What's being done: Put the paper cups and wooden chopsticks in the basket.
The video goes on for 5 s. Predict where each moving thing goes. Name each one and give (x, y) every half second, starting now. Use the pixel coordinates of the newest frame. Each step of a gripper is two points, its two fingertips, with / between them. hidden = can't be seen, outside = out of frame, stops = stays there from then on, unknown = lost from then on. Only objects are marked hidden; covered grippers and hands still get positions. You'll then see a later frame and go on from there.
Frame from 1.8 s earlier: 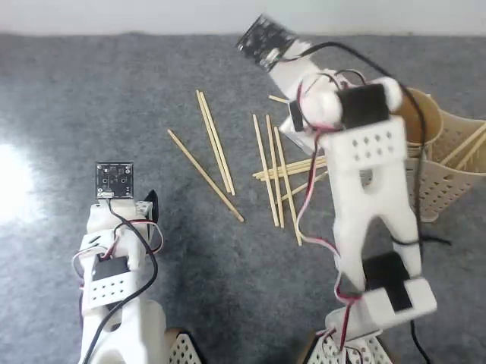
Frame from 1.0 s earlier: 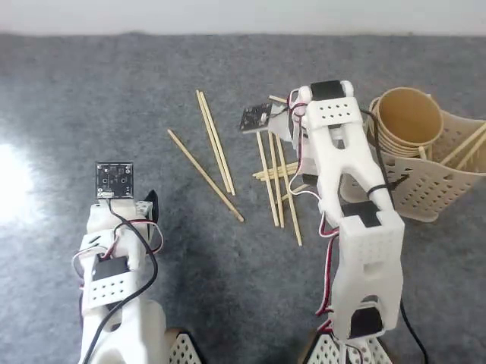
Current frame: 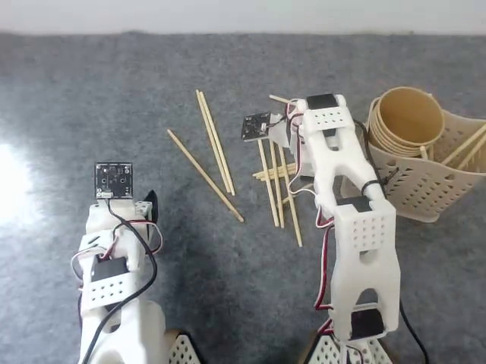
stack of brown paper cups: (408, 124) (411, 132) (412, 137) stops
wooden chopstick: (266, 170) (261, 169) (250, 169) (237, 167) (233, 167) stops
wooden chopstick: (275, 171) (271, 174) (260, 174) (243, 170) (228, 164) (216, 156) (214, 154) stops
wooden chopstick: (289, 187) (287, 193) (278, 194) (261, 195) (251, 197) stops
wooden chopstick: (308, 162) (306, 175) (296, 177) (291, 166) (292, 152) (292, 160) (277, 168) (267, 168) (267, 168) (267, 163) (267, 160)
wooden chopstick: (312, 165) (310, 176) (304, 176) (300, 161) (300, 147) (298, 161) (296, 172) (295, 172) (295, 171) (295, 157) (290, 142)
wooden chopstick: (317, 166) (314, 178) (308, 178) (306, 164) (306, 150) (305, 160) (304, 171) (304, 170) (304, 170) (301, 157) (293, 143)
wooden chopstick: (328, 174) (322, 182) stops
right gripper: (316, 179)/(314, 158) (313, 184)/(310, 171) (303, 182)/(301, 174) (293, 169)/(291, 162) (288, 157)/(287, 147) (286, 168)/(283, 152) (282, 179)/(279, 161) (283, 178)/(280, 162) (284, 176)/(282, 168) (282, 162)/(280, 156) (273, 147)/(273, 140)

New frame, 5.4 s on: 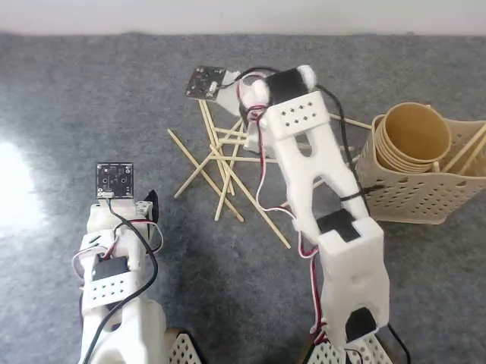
wooden chopstick: (267, 160) (267, 160) (266, 158) (266, 158) (266, 158) (267, 162) (258, 126) hidden hidden hidden hidden
wooden chopstick: (279, 143) (278, 139) (279, 130) (284, 121) (288, 118) stops
wooden chopstick: (286, 145) (282, 182) (282, 192) stops
right gripper: (270, 147)/(271, 140) (267, 169)/(268, 152) (265, 163)/(266, 144) (267, 162)/(269, 143) (269, 165)/(272, 148) (268, 165)/(270, 160) (268, 136)/(272, 130) (305, 120)/(309, 115) (341, 105)/(347, 99) (363, 96)/(369, 89) outside

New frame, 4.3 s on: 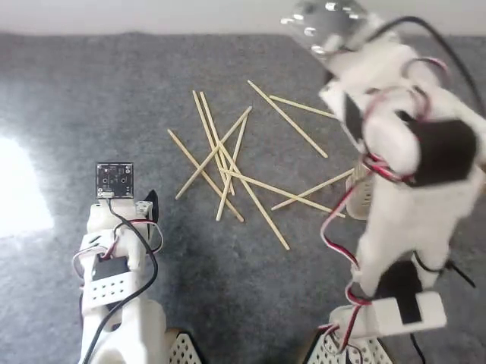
left gripper: (128, 191)/(153, 190) (128, 191)/(153, 190) (128, 191)/(153, 190) (128, 191)/(153, 190) (128, 191)/(153, 190) (126, 184)/(151, 183) (123, 174)/(148, 173) (139, 166)/(165, 167) (177, 163)/(203, 169) (207, 161)/(231, 171) (230, 169)/(253, 175)
right gripper: (363, 96)/(369, 89) outside outside outside outside outside (465, 162)/(484, 164) (433, 196)/(461, 194) (402, 222)/(429, 218) (389, 229)/(415, 226) (388, 228)/(414, 225)

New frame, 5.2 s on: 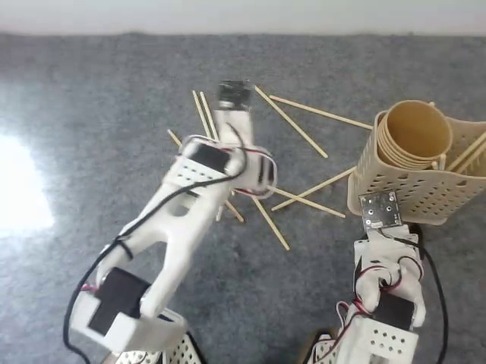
wooden chopstick: (253, 196) (253, 196) (253, 196) (263, 190) (265, 189) (265, 189) (266, 188) (269, 186) stops
wooden chopstick: (282, 193) (282, 193) (282, 193) (285, 189) (286, 197) (286, 200) (286, 200) (286, 202) (276, 208) hidden hidden
left gripper: (238, 174)/(261, 177) (247, 173)/(260, 184) (255, 172)/(258, 191) (263, 180)/(264, 189) (270, 175)/(270, 186) (272, 175)/(271, 194) (274, 183)/(273, 204) (280, 195)/(279, 206) (279, 205)/(278, 210) (276, 173)/(278, 178) (324, 105)/(329, 110)
right gripper: (389, 227)/(415, 224) (388, 227)/(414, 223) (387, 227)/(413, 223) (387, 227)/(413, 223) (387, 227)/(413, 223) (387, 227)/(413, 223) (387, 227)/(413, 223) (387, 227)/(413, 223) (387, 227)/(413, 223) (387, 227)/(413, 223) (387, 227)/(403, 225)

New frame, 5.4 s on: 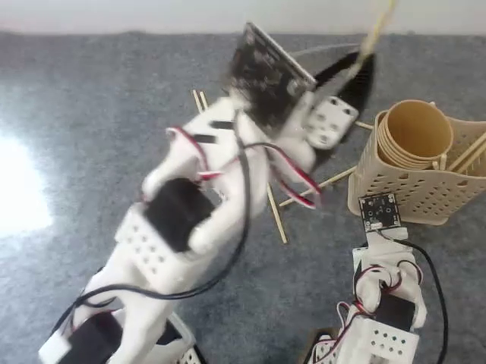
wooden chopstick: (368, 47) hidden hidden hidden hidden hidden hidden (372, 41) (347, 38) (332, 36) (345, 40)
left gripper: (361, 50)/(369, 55) (427, 95)/(433, 100) (480, 130)/(484, 136) outside outside outside outside (351, 53)/(357, 59) (325, 52)/(332, 58) (310, 52)/(317, 58) (321, 58)/(328, 63)
right gripper: (387, 227)/(394, 226) (387, 227)/(394, 226) (387, 227)/(394, 226) (387, 227)/(394, 226) (387, 227)/(394, 226) (387, 227)/(394, 226) (387, 227)/(394, 226) (389, 226)/(396, 225) (419, 193)/(433, 195) (413, 150)/(423, 152) (407, 91)/(414, 92)

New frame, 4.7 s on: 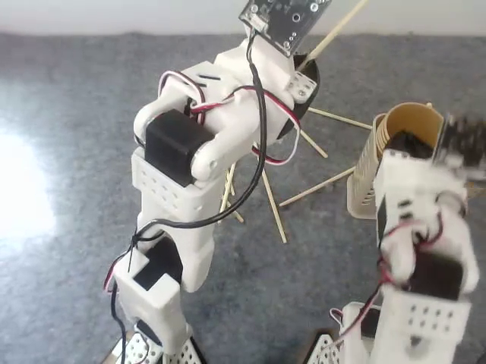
wooden chopstick: (331, 36) (354, 42) (369, 46) (370, 48) (369, 45) (368, 46) (367, 47) (414, 57) (472, 70) hidden hidden
left gripper: (308, 53)/(315, 58) (330, 61)/(336, 67) (342, 68)/(348, 72) (344, 74)/(351, 79) (343, 75)/(350, 80) (345, 74)/(354, 78) (348, 72)/(359, 77) (400, 73)/(410, 78) (464, 74)/(472, 80) outside outside
right gripper: (399, 132)/(407, 133) (412, 64)/(418, 64) (395, 37)/(402, 36) (393, 26)/(400, 25) (393, 20)/(401, 19) (409, 17)/(420, 17) (429, 14)/(443, 15) (434, 95)/(446, 97) (436, 197)/(444, 199) (415, 222)/(422, 222) (412, 222)/(418, 223)

